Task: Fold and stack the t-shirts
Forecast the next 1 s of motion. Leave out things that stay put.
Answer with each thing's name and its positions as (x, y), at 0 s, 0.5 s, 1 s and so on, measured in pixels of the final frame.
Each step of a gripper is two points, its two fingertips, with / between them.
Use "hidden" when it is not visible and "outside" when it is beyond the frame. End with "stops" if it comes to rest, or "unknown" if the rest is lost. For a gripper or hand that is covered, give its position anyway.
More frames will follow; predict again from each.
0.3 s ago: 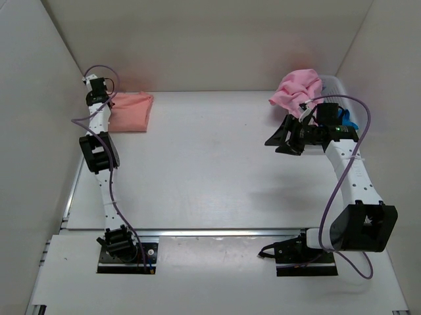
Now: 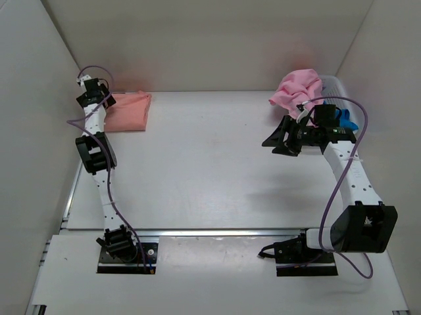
robot's left gripper: (94, 112)/(109, 103) (124, 126)/(142, 118) (140, 146)/(157, 137)
robot's right gripper: (262, 144)/(272, 151) (261, 140)/(270, 146) (261, 129)/(268, 134)

